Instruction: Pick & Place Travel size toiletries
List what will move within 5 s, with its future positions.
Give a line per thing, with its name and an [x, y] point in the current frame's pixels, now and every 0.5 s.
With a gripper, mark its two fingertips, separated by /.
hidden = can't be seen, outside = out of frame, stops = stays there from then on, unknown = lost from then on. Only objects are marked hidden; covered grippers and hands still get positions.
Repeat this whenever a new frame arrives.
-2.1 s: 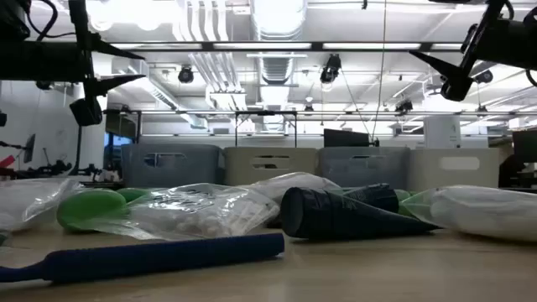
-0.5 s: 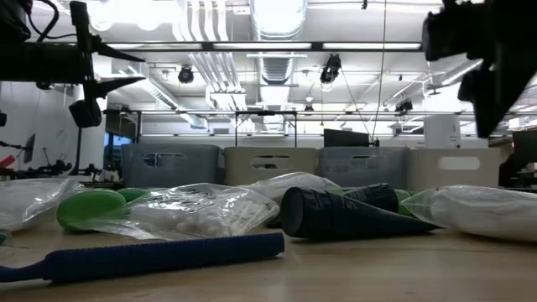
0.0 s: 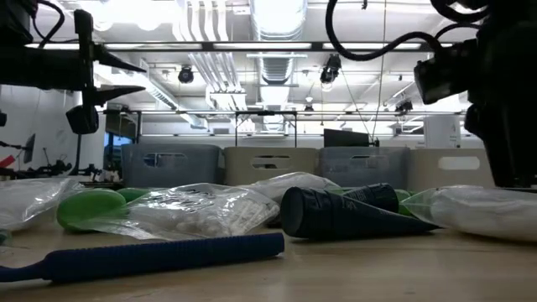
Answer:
dark disposable razor: hidden hidden hidden hidden [480, 164] [467, 102] [443, 102] hidden hidden hidden hidden
robot's right gripper: [522, 183]/[502, 190] [500, 236]/[483, 222] [505, 245]/[498, 239] [496, 236]/[496, 236] [494, 163]/[495, 163] [456, 103]/[457, 104] [436, 110]/[438, 111] [426, 158]/[436, 160] [403, 133]/[424, 140] [397, 86]/[409, 107] [435, 152]/[431, 162]

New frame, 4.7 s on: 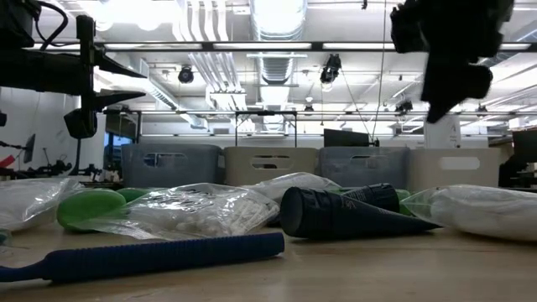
green travel bottle: [374, 203] [374, 203] [374, 203] [381, 202] [366, 141] [326, 83] [301, 82] [297, 86] [299, 86] [302, 87] [306, 89]
dark navy tube: [342, 206] [342, 206] [341, 206] [329, 206] [322, 206] stops
robot's left gripper: [144, 100]/[146, 85] [144, 100]/[146, 85] [144, 100]/[146, 85] [144, 100]/[146, 85] [144, 100]/[146, 85] [144, 100]/[146, 85] [144, 101]/[146, 86] [144, 99]/[146, 84] [142, 102]/[145, 87] [157, 72]/[157, 56] [203, 67]/[210, 45]
robot's right gripper: [428, 108]/[434, 127] [429, 180]/[414, 181] [391, 206]/[382, 199] [382, 221]/[382, 218] [375, 144]/[377, 152] [319, 73]/[328, 82] [280, 94]/[289, 104] [287, 85]/[295, 95] [287, 84]/[295, 95] [290, 87]/[299, 98] [295, 90]/[304, 101]

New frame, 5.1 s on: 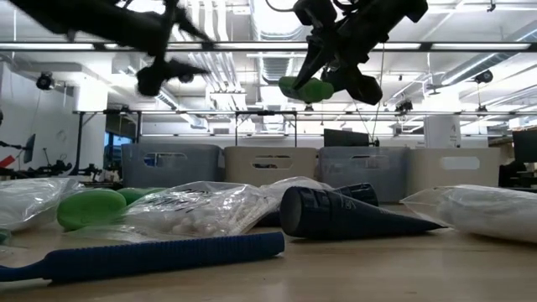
green travel bottle: [306, 89] [306, 88] [311, 91] [312, 91] [313, 91] [313, 91] [301, 95] [251, 94] [197, 98] [179, 117] [177, 152]
robot's left gripper: [213, 65]/[221, 38] [256, 86]/[265, 51] [284, 101]/[296, 66] [287, 102]/[297, 68] [293, 102]/[301, 77] [295, 97]/[300, 80] [291, 107]/[296, 92] [268, 88]/[274, 75] [186, 84]/[194, 77] [178, 107]/[184, 100] [180, 142]/[186, 135]
robot's right gripper: [295, 89]/[305, 101] [295, 87]/[305, 99] [301, 92]/[311, 104] [302, 91]/[311, 104] [303, 92]/[312, 104] [302, 91]/[313, 105] [305, 84]/[322, 106] [316, 48]/[337, 78] [320, 60]/[342, 85] [312, 78]/[333, 102] [313, 74]/[334, 98]

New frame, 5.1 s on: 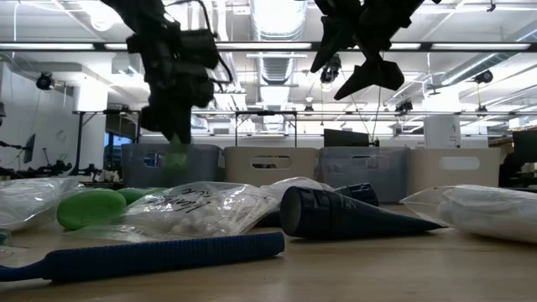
blue ribbed razor: [130, 258] [130, 258] [130, 258] [130, 258] [130, 258] [130, 258] [130, 258] [132, 258] [141, 258] [147, 261] [147, 261]
robot's left gripper: [182, 151]/[188, 145] [186, 158]/[195, 155] [193, 106]/[200, 95] [162, 116]/[169, 99] [103, 136]/[109, 118] [57, 166]/[68, 153] [69, 166]/[73, 154] [105, 184]/[107, 173] [107, 207]/[105, 201] [115, 205]/[115, 201] [113, 199]/[110, 193]
robot's right gripper: [313, 73]/[335, 99] [312, 73]/[337, 101] [313, 75]/[336, 101] [319, 74]/[340, 99] [350, 93]/[372, 118] [403, 110]/[429, 140] [444, 134]/[482, 164] [424, 161]/[470, 189] [462, 127]/[507, 170] outside outside

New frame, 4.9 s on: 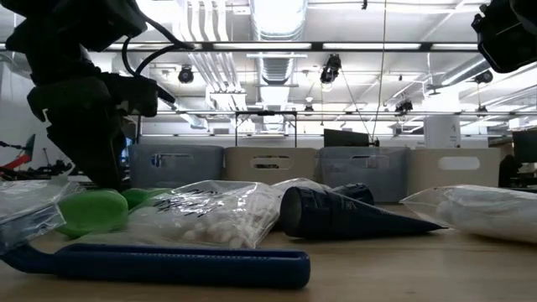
robot's left gripper: [116, 200]/[114, 196] [106, 194]/[102, 185] [121, 208]/[123, 206] [126, 209]/[126, 208] [95, 179]/[94, 178] [153, 29]/[152, 24] outside outside outside outside outside
robot's right gripper: outside outside outside [526, 112]/outside [379, 69]/[400, 110] outside/[305, 37] outside outside outside outside outside

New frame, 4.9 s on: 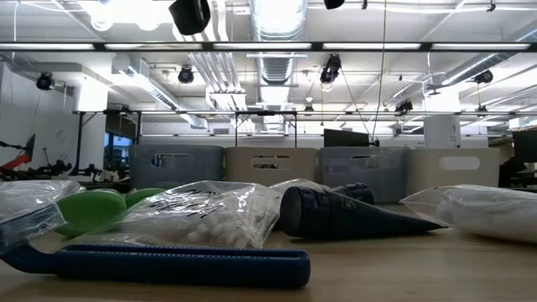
disposable razor with clear cap: hidden hidden [374, 74] [422, 124] hidden hidden hidden hidden hidden hidden hidden
robot's left gripper: outside outside [202, 46]/[207, 8] [197, 54]/[201, 19] [195, 56]/[200, 21] [190, 61]/[195, 26] [187, 59]/[190, 22] [186, 60]/[189, 23] [187, 62]/[190, 28] [153, 97]/[156, 72] [96, 140]/[79, 118]
robot's right gripper: outside outside [388, 77]/[391, 79] [413, 126]/[416, 127] [416, 143]/[429, 144] [384, 121]/[409, 126] [353, 96]/[364, 102] [347, 79]/[355, 83] [346, 80]/[356, 86] [342, 61]/[360, 76] [334, 64]/[359, 87]

